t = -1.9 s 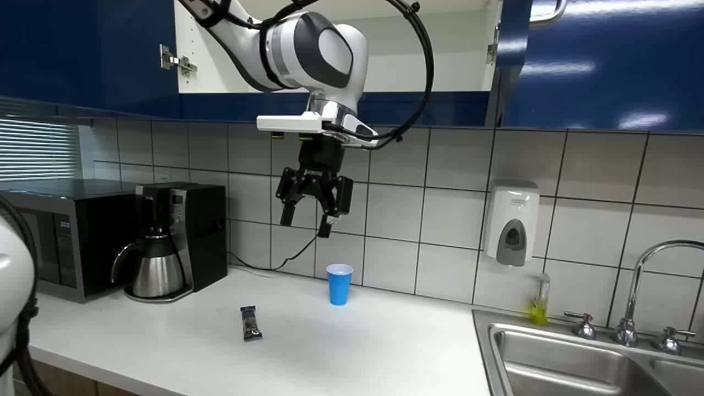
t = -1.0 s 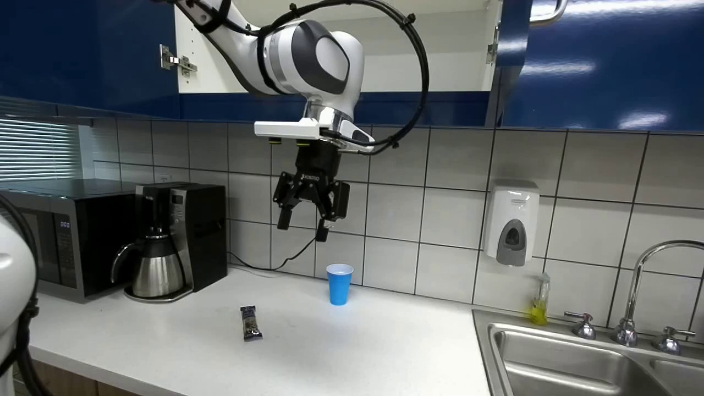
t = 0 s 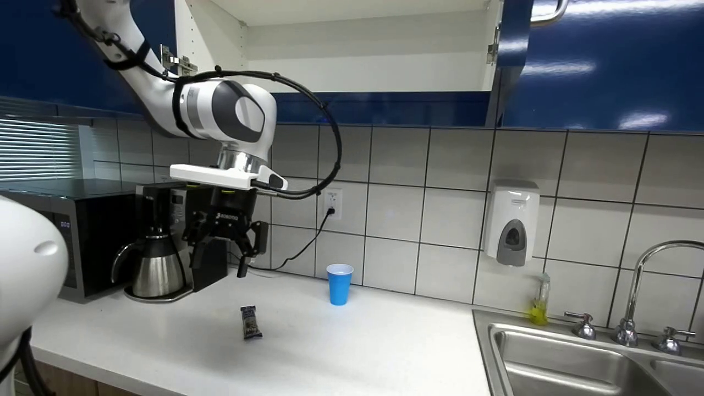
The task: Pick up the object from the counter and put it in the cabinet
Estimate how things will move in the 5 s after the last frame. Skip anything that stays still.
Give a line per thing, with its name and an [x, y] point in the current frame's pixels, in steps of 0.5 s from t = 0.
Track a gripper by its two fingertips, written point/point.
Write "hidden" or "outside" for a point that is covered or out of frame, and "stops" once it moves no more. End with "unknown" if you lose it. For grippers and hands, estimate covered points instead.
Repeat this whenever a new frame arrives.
gripper: [242, 277]/[197, 269] [248, 297]/[206, 291] [257, 325]/[218, 320] [260, 326]/[222, 325] [265, 323]/[230, 325] [263, 322]/[229, 324] [263, 319]/[230, 323] [265, 318]/[233, 322] [266, 319]/[237, 323] [261, 321]/[249, 323] [261, 322]/[250, 323]

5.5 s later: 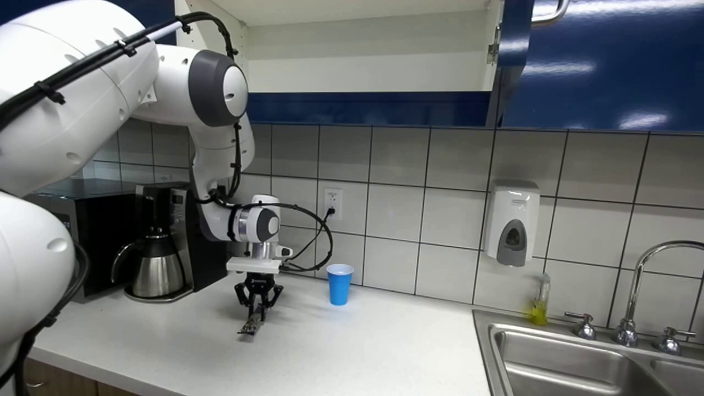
dark wrapped snack bar: [254, 318] [254, 308] [256, 304] [255, 306] [248, 299] [237, 274] [230, 222] [228, 164] [230, 101] [237, 59] [252, 52]
gripper: [263, 320]/[252, 320] [265, 309]/[254, 308] [266, 306]/[255, 305] [267, 309]/[255, 307] [261, 305]/[248, 303] [253, 279]/[239, 277] [244, 233]/[229, 231] [246, 170]/[231, 168] [249, 103]/[234, 102] [256, 61]/[242, 60] [267, 57]/[254, 56]

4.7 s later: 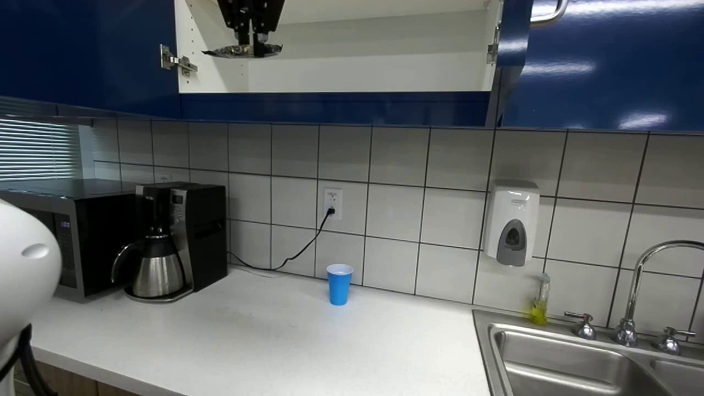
dark wrapped snack bar: [243, 52] [260, 53] [274, 59] [284, 66] [289, 72] [290, 81] [290, 87] [285, 91] stops
gripper: [261, 57]/[247, 56] [273, 57]/[261, 56] [287, 61]/[277, 60] [294, 67]/[285, 65] [297, 74]/[288, 72] [299, 85]/[290, 83] [302, 91]/[292, 88] [310, 95]/[288, 89] [312, 90]/[289, 84] [315, 75]/[292, 68] [315, 65]/[289, 60]

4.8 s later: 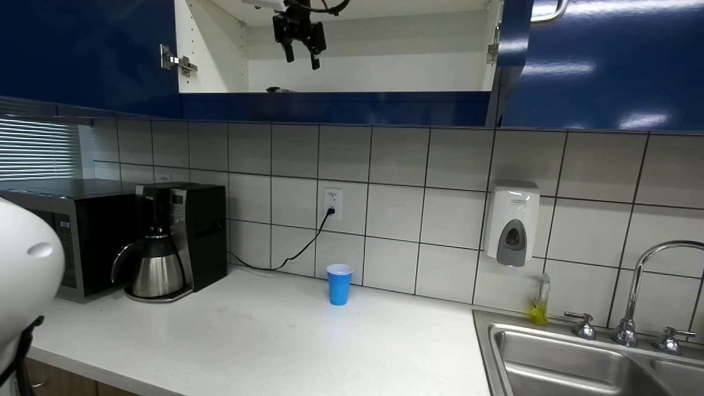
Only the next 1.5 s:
gripper: [316, 68]/[292, 62] [305, 68]/[277, 63] [285, 81]/[250, 75] [264, 113]/[224, 105]

